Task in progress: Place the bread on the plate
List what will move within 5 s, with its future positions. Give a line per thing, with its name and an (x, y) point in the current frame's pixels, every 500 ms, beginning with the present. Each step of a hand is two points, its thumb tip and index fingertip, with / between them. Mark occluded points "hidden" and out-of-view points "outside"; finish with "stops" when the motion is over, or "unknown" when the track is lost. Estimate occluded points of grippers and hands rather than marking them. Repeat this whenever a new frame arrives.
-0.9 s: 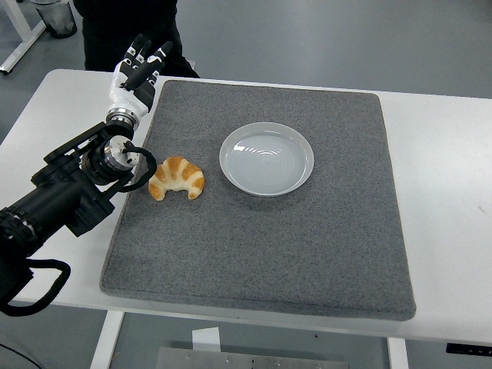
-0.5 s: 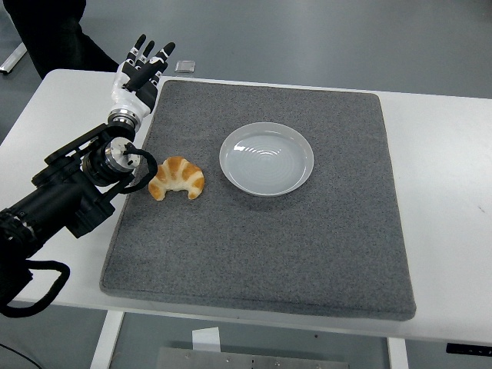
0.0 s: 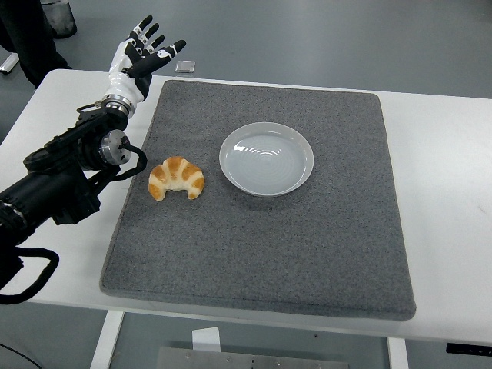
croissant: (177, 177) (177, 177) (177, 177) (177, 177) (177, 177) (177, 177) (177, 177) (177, 177) (175, 175) (177, 166) (188, 88)
black and white robot hand: (184, 42)/(151, 16) (201, 38)/(180, 1) (199, 117)/(209, 57) (175, 164)/(203, 112) (164, 185)/(197, 136) (171, 198)/(205, 150) (176, 200)/(208, 153) (181, 195)/(207, 159) (181, 187)/(199, 169) (183, 178)/(202, 161) (196, 101)/(216, 81)

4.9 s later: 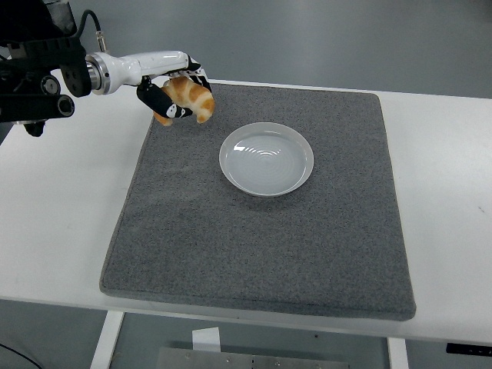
croissant: (184, 99) (202, 48) (237, 27) (278, 66) (281, 118) (271, 144) (263, 153) (259, 157) (260, 155) stops
black and white robot hand: (191, 112)/(211, 92) (211, 61)/(233, 39) (246, 42)/(269, 18) (284, 80)/(308, 59) (285, 129)/(308, 113) (276, 155)/(298, 139) (268, 163)/(289, 148) (263, 168)/(284, 153) (259, 174)/(292, 138) (271, 144)/(305, 86) (257, 77)/(258, 29)

